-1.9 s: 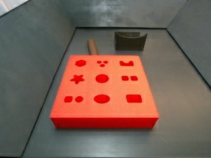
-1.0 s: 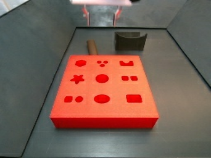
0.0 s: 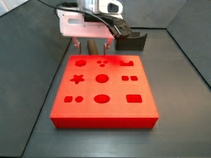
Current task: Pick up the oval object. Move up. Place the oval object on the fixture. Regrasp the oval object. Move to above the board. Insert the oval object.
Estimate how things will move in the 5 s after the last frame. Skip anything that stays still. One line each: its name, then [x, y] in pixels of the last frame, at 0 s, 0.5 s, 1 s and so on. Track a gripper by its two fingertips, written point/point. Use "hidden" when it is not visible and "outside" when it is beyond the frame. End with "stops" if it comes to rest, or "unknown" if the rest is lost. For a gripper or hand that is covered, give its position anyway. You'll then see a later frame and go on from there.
gripper: [105, 55]/[83, 55] [104, 59]/[83, 58] [103, 59]/[82, 58] [99, 55]/[78, 55] [103, 61]/[82, 60] [105, 61]/[84, 60] [104, 59]/[83, 59] [104, 60]/[83, 59] [99, 60]/[89, 60] [97, 62]/[88, 62] [97, 61]/[87, 61]

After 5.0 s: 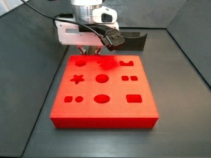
brown oval peg: [92, 51] [90, 49] [91, 42] [91, 34] [90, 24] [90, 14] [91, 4] [102, 3] [112, 3] [122, 2] [130, 4]
gripper: [97, 61]/[87, 61] [95, 60]/[86, 59] [96, 51]/[86, 51] [96, 43]/[86, 43] [96, 33]/[85, 33] [95, 21]/[84, 21] [98, 11]/[86, 12] [109, 10]/[98, 11] [119, 10]/[108, 11] [129, 8]/[118, 9] [138, 7]/[128, 8]

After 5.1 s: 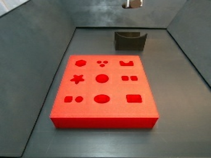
brown oval peg: [132, 4] [132, 7] [131, 10] [130, 20] [130, 32] [131, 34] stops
gripper: [140, 7]/[130, 8] [141, 7]/[130, 7] [142, 7]/[131, 6] [139, 20]/[129, 19] [138, 33]/[128, 33] [146, 24]/[124, 24] [150, 5]/[125, 5] [136, 6]/[112, 6] [122, 6]/[98, 7] [114, 32]/[93, 29] [112, 37]/[95, 30]

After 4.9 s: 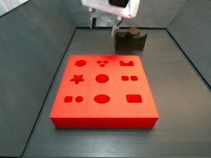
gripper: [113, 36]/[95, 30] [111, 38]/[97, 27] [109, 39]/[101, 23] [106, 38]/[104, 18] [103, 38]/[105, 17] [103, 38]/[104, 17] [106, 38]/[106, 16] [115, 38]/[115, 16] [121, 38]/[121, 17] [126, 38]/[126, 17] [130, 38]/[131, 17]

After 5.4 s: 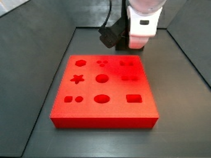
brown oval peg: hidden [139, 13] hidden hidden hidden [83, 0] [83, 1] [93, 4] [95, 5] stops
gripper: [132, 32]/[132, 22] [142, 15]/[142, 3] outside outside outside outside outside outside outside outside outside

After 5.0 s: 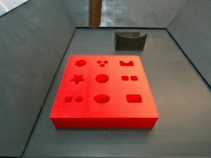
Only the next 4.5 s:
brown oval peg: [96, 6] [92, 8] [89, 11] [97, 24] [105, 37] [110, 45] [114, 54] [114, 62] [111, 69] [107, 76]
gripper: outside outside outside outside [117, 27]/[108, 15] [131, 37]/[125, 25] [125, 47]/[121, 34] [122, 54]/[119, 40] [107, 67]/[108, 53] [109, 78]/[109, 64]

